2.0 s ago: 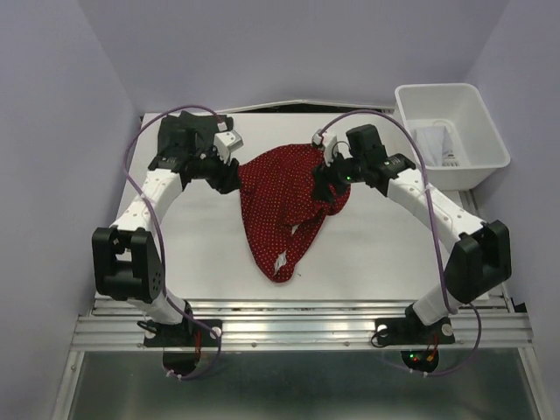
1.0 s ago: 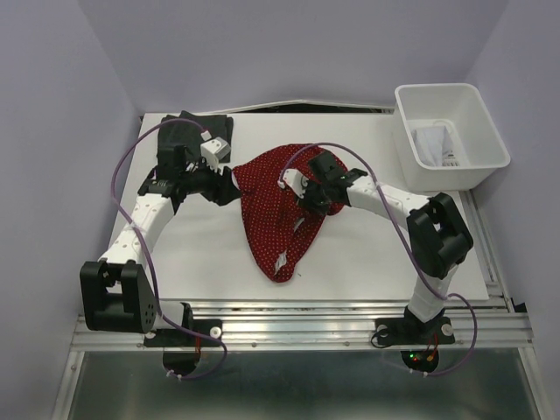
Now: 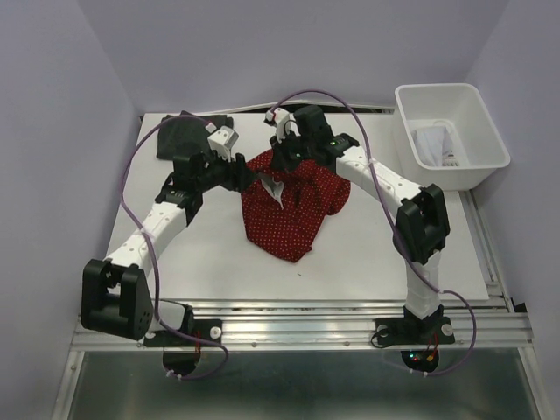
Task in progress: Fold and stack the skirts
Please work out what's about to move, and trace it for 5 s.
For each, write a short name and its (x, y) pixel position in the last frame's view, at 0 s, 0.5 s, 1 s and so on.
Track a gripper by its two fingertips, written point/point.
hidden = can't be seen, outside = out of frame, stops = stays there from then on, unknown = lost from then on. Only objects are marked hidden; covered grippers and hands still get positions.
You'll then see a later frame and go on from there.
red polka-dot skirt: (291, 199) (291, 199) (291, 199) (291, 199) (291, 199) (291, 198) (291, 194) (291, 195) (290, 194) (289, 162) (275, 131)
robot's left gripper: (243, 167)/(257, 174) (246, 182)/(260, 184) (263, 201)/(273, 204) (264, 207)/(276, 215) (266, 202)/(278, 212) (272, 209)/(277, 215) (266, 196)/(266, 196) (265, 199)/(265, 199) (258, 197)/(258, 197) (227, 150)/(227, 150) (212, 99)/(212, 99)
robot's right gripper: (269, 165)/(269, 165) (264, 170)/(272, 163) (308, 183)/(314, 182) (289, 196)/(298, 196) (282, 194)/(290, 193) (284, 195)/(293, 194) (292, 188)/(302, 186) (288, 193)/(296, 191) (288, 203)/(288, 203) (332, 120)/(332, 120) (366, 67)/(366, 67)

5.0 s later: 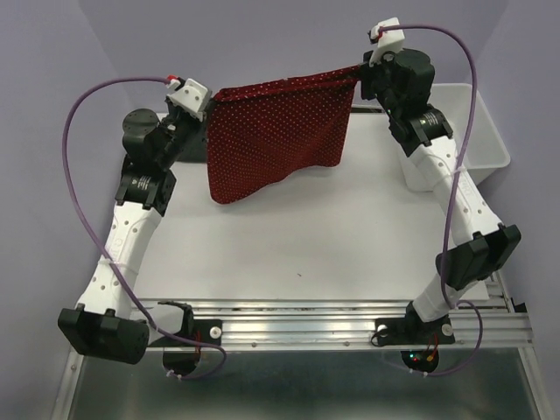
red polka-dot skirt: (275, 132) (284, 116) (286, 98) (294, 166) (296, 179) stops
robot's left gripper: (212, 99)/(212, 99) (224, 66)/(224, 66) (225, 94)/(225, 94) (233, 214)/(235, 234) (240, 179)/(246, 191) (262, 196)/(268, 207) (260, 205)/(267, 218) (251, 190)/(265, 202) (235, 188)/(251, 199) (238, 204)/(251, 220) (250, 208)/(254, 231)
robot's right gripper: (366, 67)/(366, 67) (355, 50)/(355, 50) (367, 62)/(367, 62) (359, 219)/(371, 197) (344, 185)/(355, 175) (340, 189)/(353, 183) (357, 208)/(369, 197) (348, 211)/(360, 204) (342, 205)/(351, 202) (340, 191)/(340, 191) (354, 179)/(354, 179)

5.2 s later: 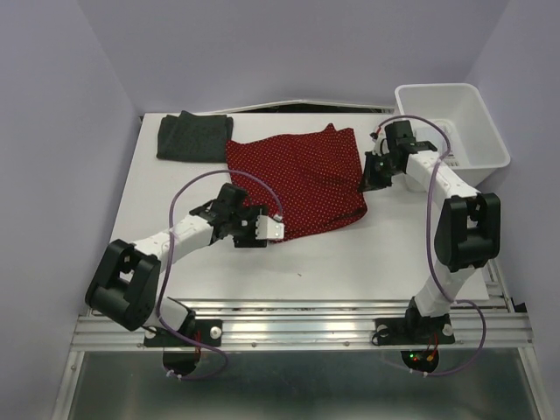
red polka-dot skirt: (298, 181) (299, 182) (297, 185) (295, 188) (295, 188) (295, 188) (297, 161) (277, 151) (283, 134) (288, 120) (296, 157)
robot's left gripper: (258, 220)/(257, 240) (268, 224)/(265, 242) (262, 234)/(262, 235) (244, 222)/(244, 223) (246, 221)/(246, 221) (246, 220)/(247, 220) (225, 141)/(225, 141) (200, 91)/(201, 91) (230, 91)/(230, 92) (233, 85)/(233, 86) (243, 191)/(243, 192)
robot's right gripper: (358, 190)/(358, 190) (356, 196)/(359, 196) (373, 200)/(388, 182) (360, 231)/(360, 204) (342, 246)/(337, 226) (334, 236)/(332, 231) (336, 136)/(336, 136) (357, 74)/(357, 73) (350, 79)/(350, 79) (355, 73)/(355, 73) (352, 175)/(352, 175)

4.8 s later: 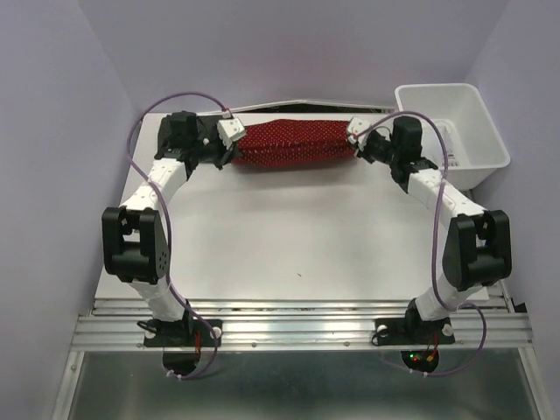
red polka-dot skirt: (293, 144) (299, 173) (306, 194) stops
robot's left gripper: (241, 152)/(241, 152) (242, 207)/(242, 207) (245, 226)/(243, 241) (246, 190)/(250, 205) (246, 164)/(253, 169) (244, 213)/(246, 216) (261, 188)/(275, 213) (218, 210)/(228, 229) (221, 213)/(226, 227) (230, 218)/(230, 220) (216, 207)/(218, 216)
robot's right gripper: (350, 140)/(350, 140) (355, 185)/(355, 185) (362, 228)/(360, 207) (357, 201)/(363, 180) (345, 196)/(353, 188) (349, 179)/(357, 170) (326, 174)/(335, 162) (326, 240)/(330, 224) (331, 268)/(334, 253) (332, 275)/(334, 262) (334, 268)/(335, 263)

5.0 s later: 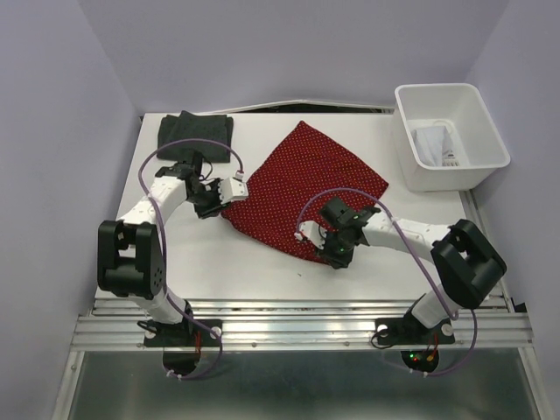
red polka-dot skirt: (307, 197) (309, 198) (309, 197) (307, 195) (308, 195) (307, 196) (306, 196) (306, 196) (306, 196) (306, 196) (296, 207)
robot's left gripper: (216, 207)/(218, 216) (216, 215)/(215, 233) (230, 214)/(230, 215) (226, 193)/(226, 193) (208, 201)/(209, 220) (210, 208)/(209, 228) (215, 206)/(210, 226) (224, 204)/(218, 223) (223, 218)/(217, 233) (221, 218)/(220, 219) (217, 210)/(217, 210)
robot's right gripper: (334, 268)/(335, 263) (338, 271)/(340, 262) (340, 269)/(340, 269) (341, 266)/(341, 266) (335, 263)/(337, 256) (319, 273)/(320, 266) (325, 263)/(327, 256) (330, 268)/(331, 262) (331, 266)/(332, 265) (331, 265)/(331, 265) (315, 263)/(315, 263)

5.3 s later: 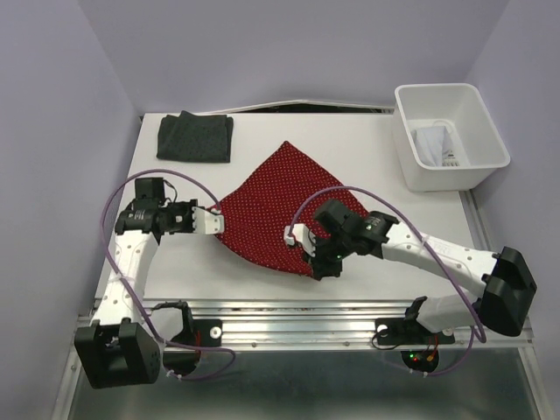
red polka-dot skirt: (289, 215) (283, 212) (285, 206) (286, 201) (286, 200) (290, 202) (291, 204) (288, 199) (286, 196) stops
robot's left gripper: (195, 214)/(195, 214) (197, 169)/(197, 169) (231, 142)/(231, 142) (244, 132)/(244, 132) (256, 127)/(256, 127) (265, 132)/(265, 132) (268, 137)/(268, 137) (266, 133)/(266, 133) (266, 131)/(266, 131) (256, 113)/(269, 131) (216, 127)/(235, 139)
robot's right gripper: (313, 277)/(313, 277) (315, 261)/(315, 261) (329, 236)/(329, 236) (338, 228)/(338, 228) (342, 227)/(342, 227) (344, 235)/(344, 235) (347, 234)/(347, 234) (345, 229)/(345, 229) (342, 226)/(345, 225) (340, 208)/(351, 204) (339, 202)/(347, 201)

